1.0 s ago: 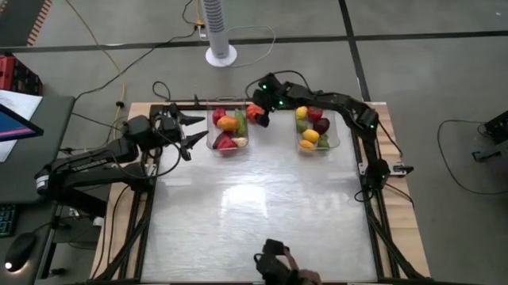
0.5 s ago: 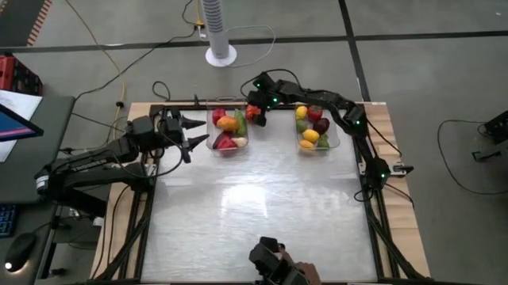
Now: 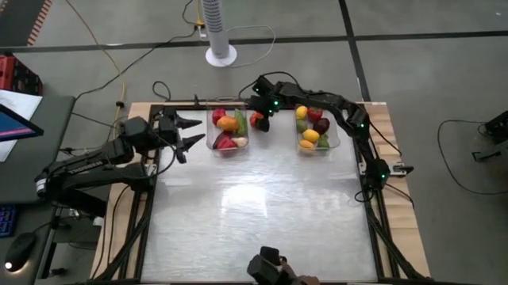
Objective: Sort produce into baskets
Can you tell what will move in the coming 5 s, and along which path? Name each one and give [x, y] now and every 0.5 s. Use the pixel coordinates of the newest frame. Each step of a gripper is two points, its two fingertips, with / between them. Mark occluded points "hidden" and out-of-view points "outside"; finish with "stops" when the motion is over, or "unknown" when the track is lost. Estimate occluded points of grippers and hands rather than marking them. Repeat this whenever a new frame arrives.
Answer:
small orange pumpkin: [258, 120] [248, 126] [238, 132] stops
robot's left gripper: [202, 122]/[205, 134] [197, 122]/[200, 133] [192, 126]/[194, 138] [189, 124]/[191, 136] [173, 121]/[176, 133] [183, 132]/[186, 141] [185, 134]/[188, 144] [185, 134]/[190, 144] [186, 144]/[190, 153] stops
robot's right gripper: [254, 125]/[257, 114] [237, 124]/[241, 108] [228, 132]/[233, 114] [249, 133]/[254, 114] [284, 161]/[289, 143] [306, 170]/[310, 153] [313, 170]/[314, 154] stops

